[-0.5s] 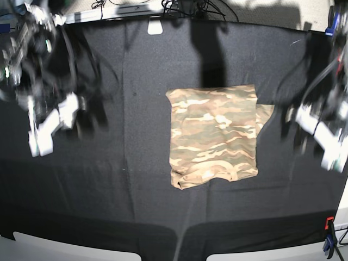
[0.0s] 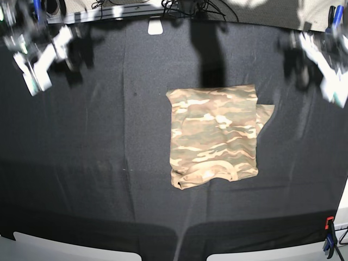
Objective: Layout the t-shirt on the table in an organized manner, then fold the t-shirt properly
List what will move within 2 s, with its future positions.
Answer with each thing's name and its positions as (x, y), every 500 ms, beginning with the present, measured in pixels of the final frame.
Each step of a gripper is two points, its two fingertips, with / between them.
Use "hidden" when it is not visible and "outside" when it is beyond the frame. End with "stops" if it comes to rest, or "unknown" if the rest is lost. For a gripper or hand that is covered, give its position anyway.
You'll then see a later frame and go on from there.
robot's left gripper: (313, 83)/(297, 75) outside outside outside outside
robot's right gripper: (77, 59)/(64, 67) outside outside outside outside

